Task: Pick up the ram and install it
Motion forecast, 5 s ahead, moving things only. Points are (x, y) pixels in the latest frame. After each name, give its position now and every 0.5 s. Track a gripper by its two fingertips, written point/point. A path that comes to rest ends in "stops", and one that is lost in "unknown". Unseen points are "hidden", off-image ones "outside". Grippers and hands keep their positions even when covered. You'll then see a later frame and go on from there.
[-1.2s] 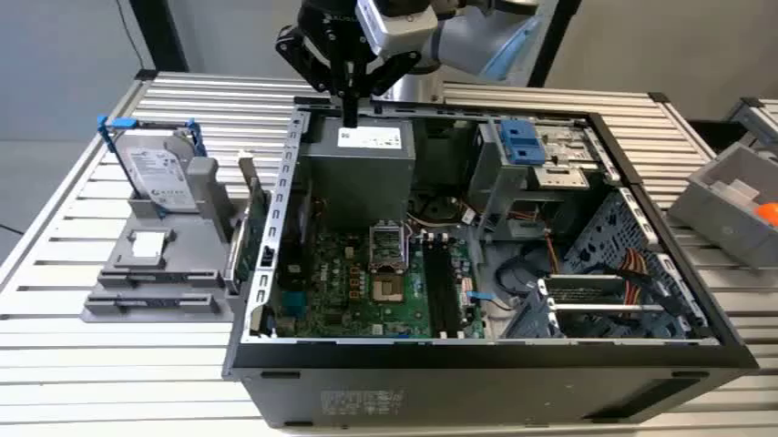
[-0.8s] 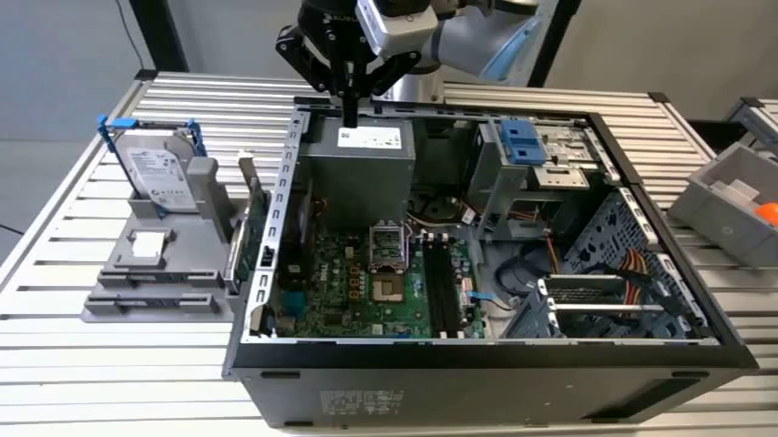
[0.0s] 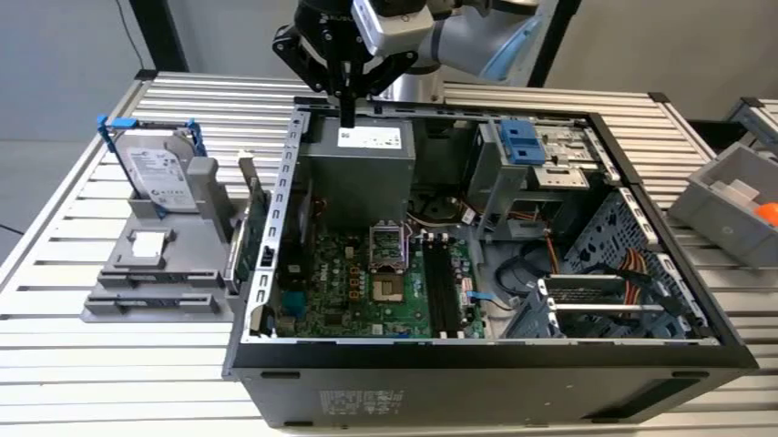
gripper: (349, 121)/(349, 121) (346, 121)/(346, 121) (342, 121)/(342, 121) (337, 121)/(337, 121) (331, 120)/(331, 120) (324, 120)/(324, 120) (318, 120)/(318, 120) (312, 120)/(312, 120) (304, 120)/(304, 120) (297, 120)/(297, 120) (291, 120)/(291, 120)

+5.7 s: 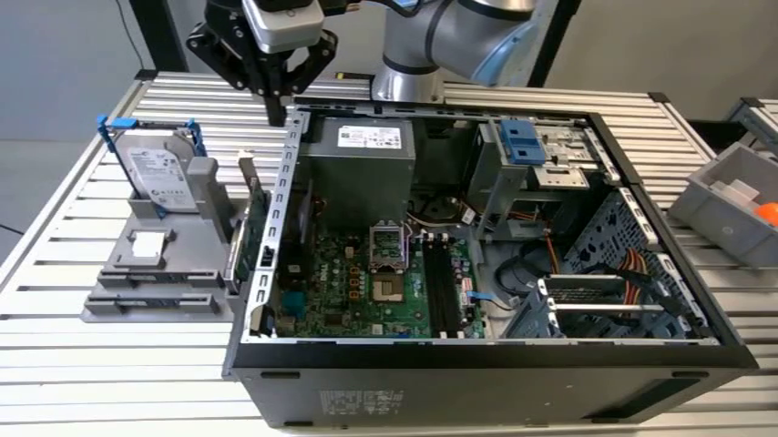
gripper: (279, 119)/(279, 119) (271, 119)/(271, 119) (263, 119)/(263, 119) (256, 119)/(256, 119) (249, 119)/(249, 119) (241, 118)/(241, 118) (232, 118)/(232, 118) (224, 118)/(224, 118) (216, 118)/(216, 118) (208, 118)/(208, 118) (199, 118)/(199, 118)

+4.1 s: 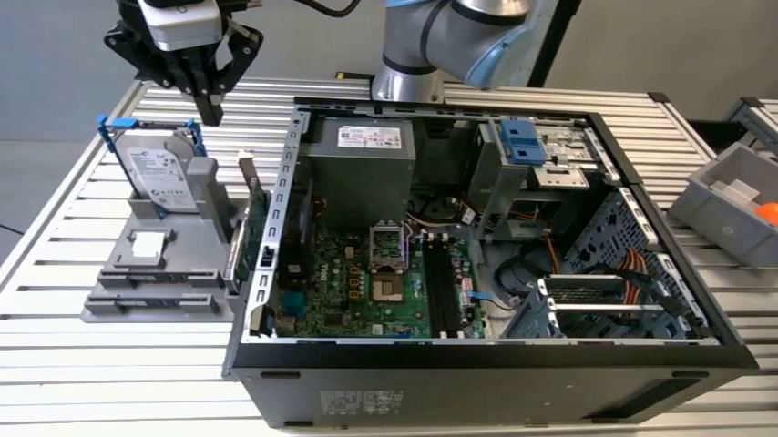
gripper: (214, 118)/(214, 118) (206, 118)/(206, 118) (197, 118)/(197, 118) (188, 117)/(188, 117) (179, 117)/(179, 117) (169, 117)/(169, 117) (158, 117)/(158, 117) (145, 117)/(145, 117) (133, 117)/(133, 117) (124, 117)/(124, 117) (120, 116)/(120, 116)

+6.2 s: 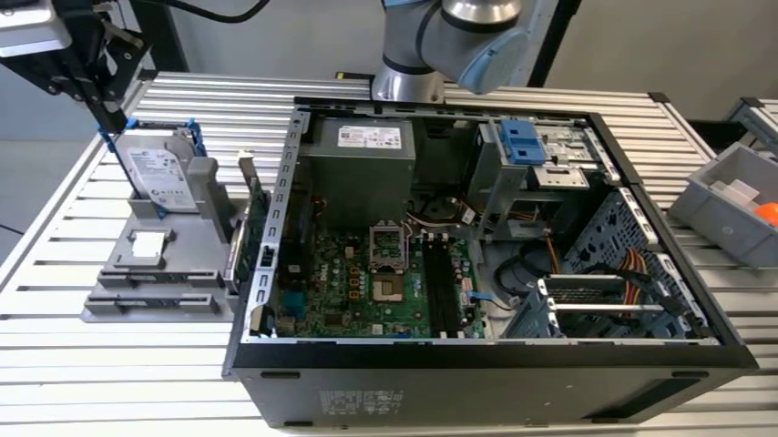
gripper: (116, 125)/(116, 125) (111, 133)/(111, 133) (106, 142)/(106, 142) (101, 150)/(101, 150) (95, 160)/(95, 160) (90, 166)/(90, 166) stops

